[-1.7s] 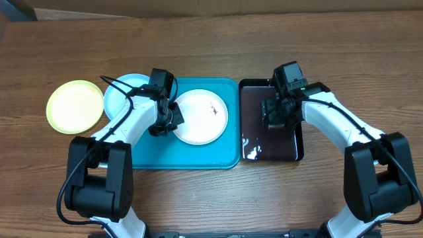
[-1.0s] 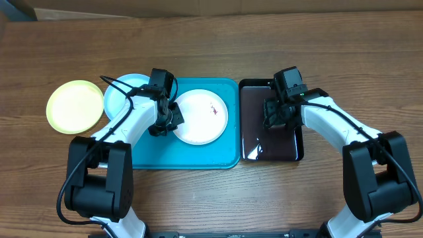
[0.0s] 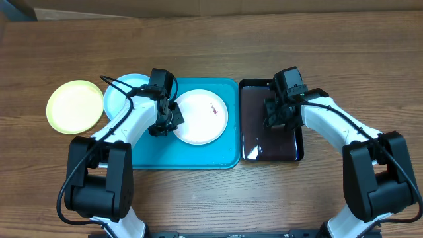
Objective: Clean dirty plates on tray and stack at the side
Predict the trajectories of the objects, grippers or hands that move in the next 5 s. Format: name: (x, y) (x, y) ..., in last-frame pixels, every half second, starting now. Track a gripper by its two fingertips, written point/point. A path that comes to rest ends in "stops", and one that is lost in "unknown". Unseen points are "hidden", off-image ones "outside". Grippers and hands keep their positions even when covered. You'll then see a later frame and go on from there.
green sponge: (276, 114) (276, 114) (275, 110) (279, 96) (281, 92) (280, 92) (275, 100) (265, 95) (255, 86) (240, 94) (225, 103)
robot's right gripper: (267, 116)/(282, 114) (270, 116)/(278, 114) (274, 113)/(275, 113) (283, 99)/(283, 99) (284, 97)/(284, 97) (284, 98)/(284, 98) (276, 106)/(276, 106) (281, 80)/(281, 80) (259, 90)/(259, 90) (219, 95)/(219, 95) (217, 100)/(217, 100)

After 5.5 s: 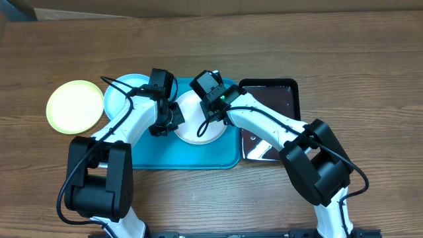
pale pink plate: (201, 117) (200, 118) (199, 118) (201, 117) (202, 117) (202, 117) (202, 117) (202, 117) (202, 118) (198, 115) (197, 100)
green sponge: (210, 111) (205, 109) (206, 107) (230, 103) (273, 105) (272, 113) stops
robot's left gripper: (173, 127)/(173, 127) (173, 127)/(173, 127) (172, 127)/(172, 127) (173, 127)/(173, 127) (173, 127)/(173, 127) (173, 126)/(173, 126) (172, 127)/(174, 126) (171, 129)/(175, 127) (173, 128)/(174, 128) (172, 129)/(172, 129) (162, 105)/(162, 105)
robot's right gripper: (220, 106)/(220, 106) (216, 110)/(216, 110) (201, 124)/(201, 124) (226, 108)/(226, 108) (274, 106)/(274, 106) (265, 116)/(279, 116) (268, 94)/(296, 96) (307, 85)/(336, 95) stops

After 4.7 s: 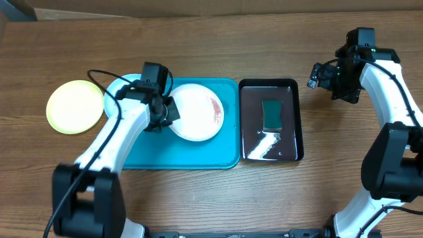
pale pink plate: (196, 112) (207, 96) (235, 96) (256, 101) (269, 102) (280, 100) (285, 95) (278, 99) (262, 102) (208, 79) (115, 75)
robot's left gripper: (167, 119)/(167, 119) (171, 99)/(171, 99) (207, 99)/(208, 99) (222, 96)/(223, 96) (235, 94)/(235, 94) (254, 93)/(254, 93) (260, 88)/(261, 88) (258, 89)/(258, 89) (229, 98)/(229, 98) (176, 78)/(176, 78) (83, 94)/(83, 94)

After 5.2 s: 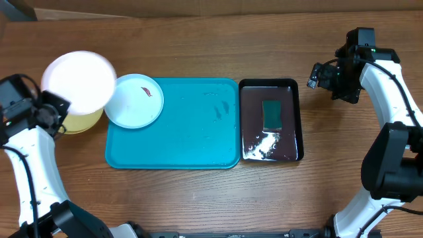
pale pink plate: (79, 83) (58, 102) (66, 103) (71, 105) (73, 106) stops
robot's left gripper: (57, 111)/(57, 111) (39, 127)/(39, 127) (46, 123)/(46, 123) (51, 125)/(61, 111) (79, 91)/(96, 75) (93, 93)/(105, 85) (102, 106)/(111, 100) (112, 106)/(119, 101) (111, 103)/(118, 99) (114, 103)/(121, 100) (112, 108)/(120, 105)

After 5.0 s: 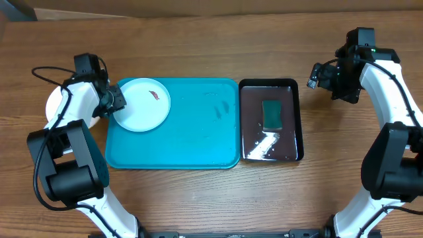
light blue plate: (141, 104) (158, 104) (175, 104) (185, 111) (193, 120) stops
robot's left gripper: (112, 108)/(120, 105) (125, 111)/(132, 108) (152, 123)/(158, 121) (164, 128)/(171, 126) (165, 128)/(166, 128) (163, 126)/(164, 126) stops
robot's right gripper: (308, 85)/(337, 95) (308, 85)/(337, 95) (308, 85)/(337, 95) (308, 85)/(337, 95) (308, 85)/(337, 95) (308, 85)/(337, 95) (306, 78)/(333, 89) (279, 99)/(300, 108) (260, 114)/(285, 114) (262, 117)/(284, 117) (271, 120)/(272, 120)

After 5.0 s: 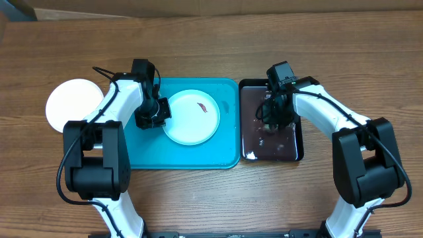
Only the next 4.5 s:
green sponge: (272, 116) (276, 103) (279, 99) (283, 91) (286, 84) (288, 80) (290, 77) (291, 78) (280, 89) (276, 90)
robot's right gripper: (271, 120)/(272, 120) (277, 106)/(277, 106) (282, 105)/(282, 105) (282, 103)/(282, 103) (288, 84)/(288, 84) (290, 82)/(290, 82) (290, 81)/(290, 81) (290, 84)/(290, 84) (278, 97)/(278, 97) (277, 95)/(277, 95)

